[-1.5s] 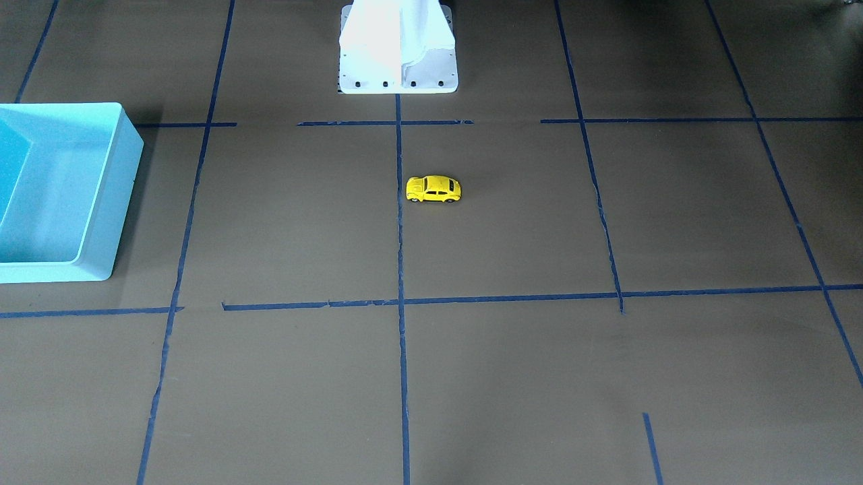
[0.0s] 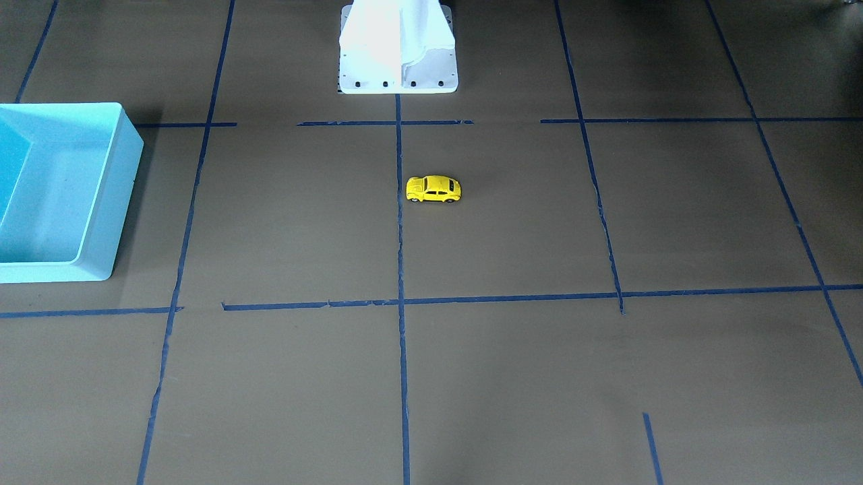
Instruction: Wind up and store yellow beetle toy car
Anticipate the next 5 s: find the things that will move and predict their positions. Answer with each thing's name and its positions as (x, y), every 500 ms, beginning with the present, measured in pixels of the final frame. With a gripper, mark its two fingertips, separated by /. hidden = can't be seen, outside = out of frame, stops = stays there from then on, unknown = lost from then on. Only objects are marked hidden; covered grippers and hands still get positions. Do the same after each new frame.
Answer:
robot's left gripper: outside outside outside outside/(803, 145) (767, 180)/(707, 153) (655, 182)/(609, 146) (532, 162)/(510, 122) (472, 162)/(463, 124) (444, 178)/(443, 139) (428, 186)/(429, 148) (421, 193)/(423, 155)

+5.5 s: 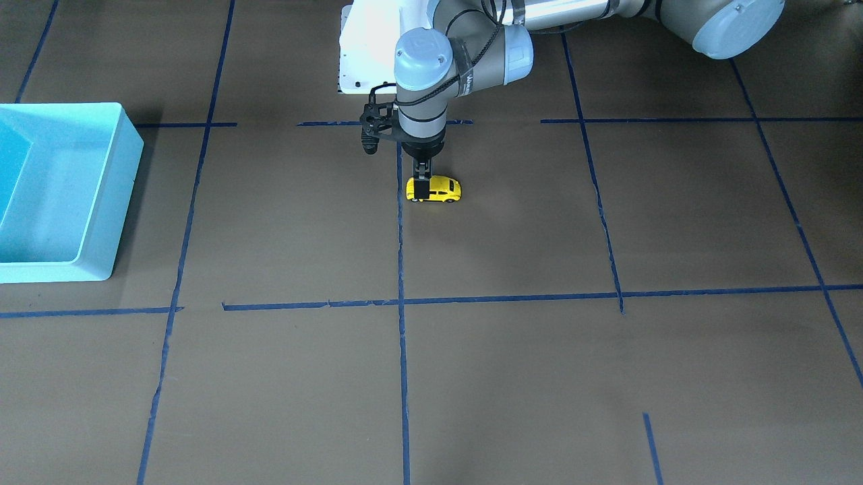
yellow beetle toy car: (433, 189) (433, 189) (433, 189) (434, 189) (436, 190) (432, 200) (427, 211) (436, 216) (451, 220) (438, 222) (412, 223)
robot's left gripper: (421, 199)/(423, 162) (419, 206)/(420, 169) (419, 208)/(420, 172) (420, 205)/(421, 177) (421, 204)/(422, 184) (416, 210)/(417, 189) (412, 223)/(413, 202) (418, 228)/(418, 208) (434, 232)/(433, 212) (463, 235)/(462, 214) (496, 237)/(493, 214)

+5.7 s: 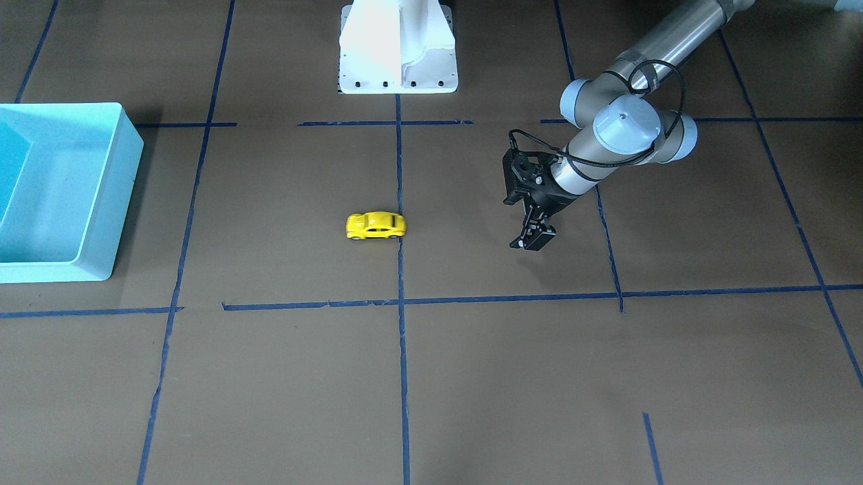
yellow beetle toy car: (376, 225) (267, 228) (158, 232) stops
robot's left gripper: (513, 245)/(507, 205) (539, 249)/(528, 206) (580, 223)/(559, 177) (679, 213)/(642, 170) (779, 231)/(730, 197) (860, 227)/(805, 203) outside outside outside outside outside
robot's right gripper: outside outside outside outside outside outside outside outside (66, 192)/(11, 227) (136, 191)/(102, 231) (159, 194)/(134, 234)

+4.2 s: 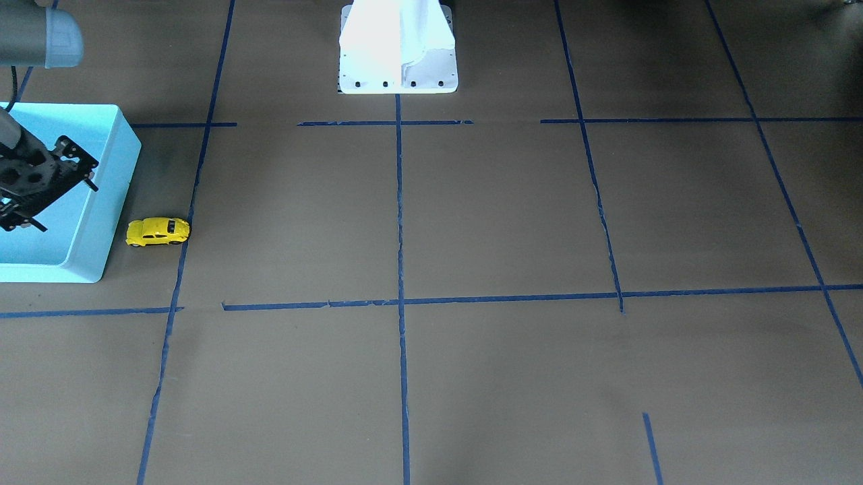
yellow beetle toy car: (158, 232) (158, 232) (158, 232) (158, 232) (158, 232) (158, 231) (159, 227) (159, 224) (119, 203) (77, 186) (49, 177)
robot's right gripper: (98, 192)/(52, 230) (150, 192)/(121, 232) (159, 197)/(135, 236) (159, 208)/(138, 248) (168, 217)/(147, 257) (169, 222)/(151, 258) (169, 229)/(159, 250) (169, 216)/(158, 237) (131, 198)/(120, 220) (68, 172)/(58, 194) (41, 171)/(33, 192)

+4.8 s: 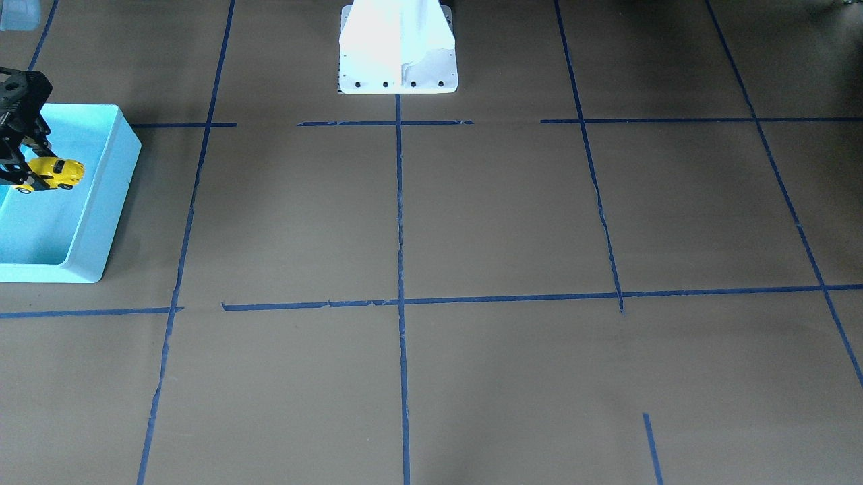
yellow beetle toy car: (50, 174) (47, 183) (48, 192) (54, 196) (59, 201) stops
robot's right gripper: (44, 164)/(35, 185) (41, 182)/(34, 203) (59, 186)/(54, 206) (66, 193)/(61, 213) (68, 190)/(61, 217) (62, 167)/(49, 210) outside outside outside outside outside

